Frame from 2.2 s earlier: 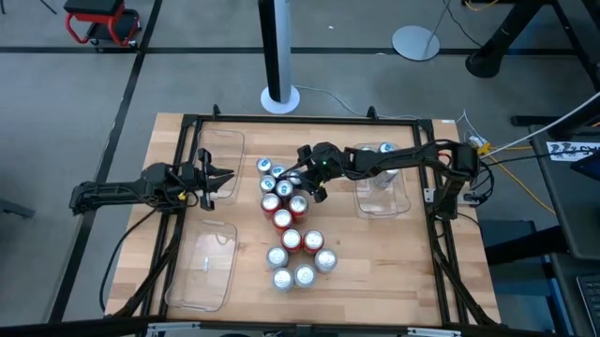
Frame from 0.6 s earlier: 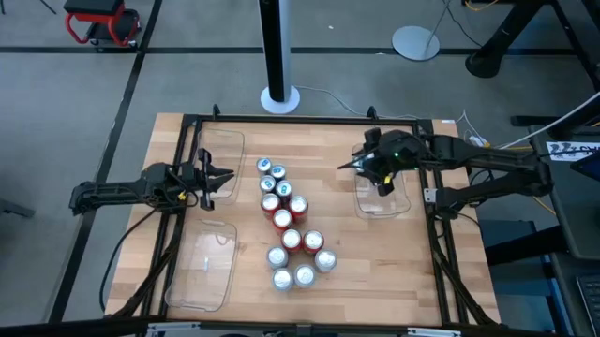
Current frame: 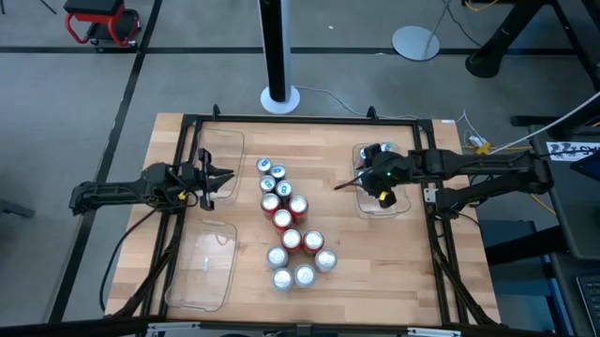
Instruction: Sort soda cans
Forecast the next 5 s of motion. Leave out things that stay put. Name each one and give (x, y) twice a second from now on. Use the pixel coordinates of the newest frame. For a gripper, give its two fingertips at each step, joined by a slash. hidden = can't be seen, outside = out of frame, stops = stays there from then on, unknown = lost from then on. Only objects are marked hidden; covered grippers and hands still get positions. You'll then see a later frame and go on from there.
robot's right gripper: (362, 185)/(357, 169) (362, 185)/(358, 170) (362, 181)/(357, 167) (363, 184)/(359, 169) (364, 182)/(360, 164) (369, 179)/(364, 160) (358, 169)/(355, 148) (339, 172)/(335, 151) (310, 166)/(309, 145) (293, 167)/(290, 146) (284, 173)/(275, 155)

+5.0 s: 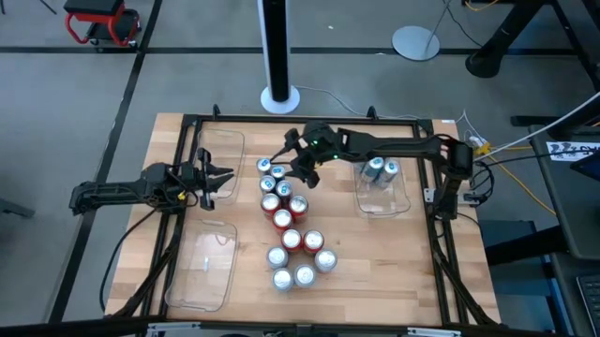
slim silver and blue can: (278, 176) (278, 176) (278, 176) (277, 177) (276, 178) (277, 177) (285, 171) (303, 162) (334, 151) (356, 164) (372, 178)
robot's right gripper: (284, 173)/(275, 155) (280, 177)/(273, 158) (280, 180)/(273, 161) (279, 183)/(271, 165) (277, 182)/(270, 168) (277, 181)/(271, 167) (282, 175)/(275, 160) (301, 165)/(295, 149) (332, 157)/(327, 140) (355, 170)/(350, 154) (374, 185)/(370, 168)

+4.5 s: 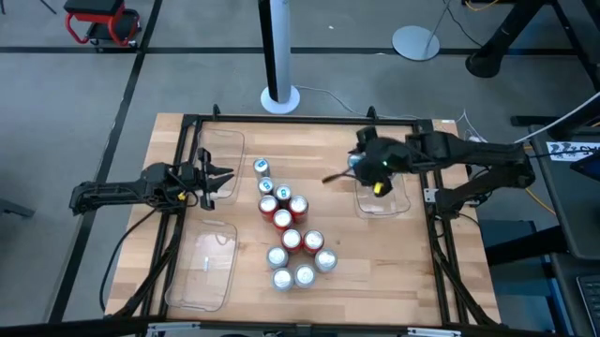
slim silver and blue can: (356, 164) (372, 178) (385, 191) (386, 195) (385, 196) (384, 194) (378, 193) stops
robot's right gripper: (355, 170)/(350, 154) (374, 185)/(370, 168) (385, 196)/(383, 180) (384, 199)/(384, 183) (384, 198)/(385, 183) (383, 197)/(386, 180) (383, 196)/(386, 178) (385, 197)/(387, 176) (363, 196)/(363, 176) (332, 197)/(328, 179) (313, 196)/(309, 176)

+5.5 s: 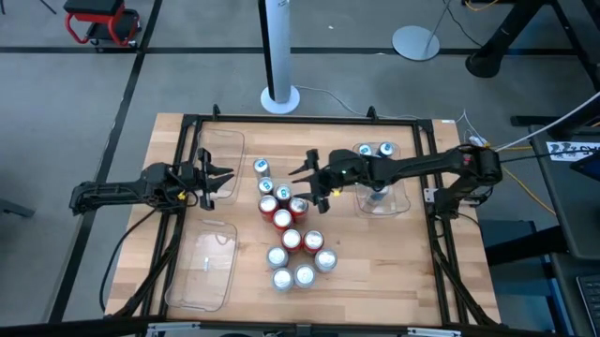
slim silver and blue can: (283, 196) (283, 196) (283, 196) (282, 196) (282, 196) (282, 196) (284, 194) (292, 189) (315, 176) (345, 169) (356, 176)
robot's right gripper: (293, 195)/(288, 175) (279, 200)/(273, 180) (282, 202)/(276, 184) (281, 202)/(275, 183) (282, 203)/(276, 184) (281, 201)/(276, 186) (282, 199)/(277, 184) (289, 193)/(284, 178) (312, 181)/(307, 165) (348, 172)/(346, 155) (354, 183)/(350, 167)

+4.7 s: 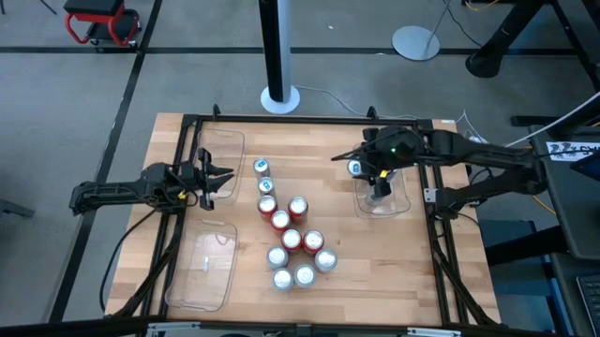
slim silver and blue can: (355, 169) (357, 181) (359, 185) (360, 189) (360, 189) (360, 188) (361, 187) (362, 186) (363, 184) (364, 180) (364, 179)
robot's right gripper: (353, 175)/(350, 159) (354, 186)/(351, 171) (356, 190)/(352, 176) (358, 192)/(354, 178) (359, 192)/(355, 174) (359, 192)/(355, 175) (358, 188)/(354, 174) (363, 187)/(360, 173) (362, 189)/(360, 173) (362, 188)/(360, 167) (367, 185)/(363, 162)

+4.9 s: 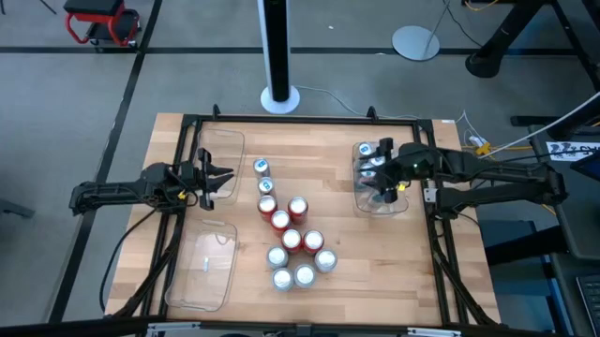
slim silver and blue can: (379, 195) (379, 195) (379, 195) (378, 195) (374, 196) (367, 196) stops
robot's left gripper: (234, 171)/(234, 175) (234, 171)/(234, 175) (234, 171)/(234, 175) (234, 171)/(234, 175) (234, 171)/(234, 174) (234, 171)/(234, 175) (234, 171)/(234, 175) (234, 171)/(234, 174) (234, 171)/(234, 174) (233, 165)/(234, 169) (249, 146)/(250, 149)
robot's right gripper: (362, 182)/(360, 159) (385, 199)/(381, 177) (382, 202)/(378, 181) (382, 201)/(378, 186) (377, 202)/(373, 187) (367, 202)/(363, 187) (368, 201)/(362, 181) (355, 183)/(351, 162) (342, 180)/(335, 162) (320, 186)/(313, 170) (323, 194)/(316, 180)

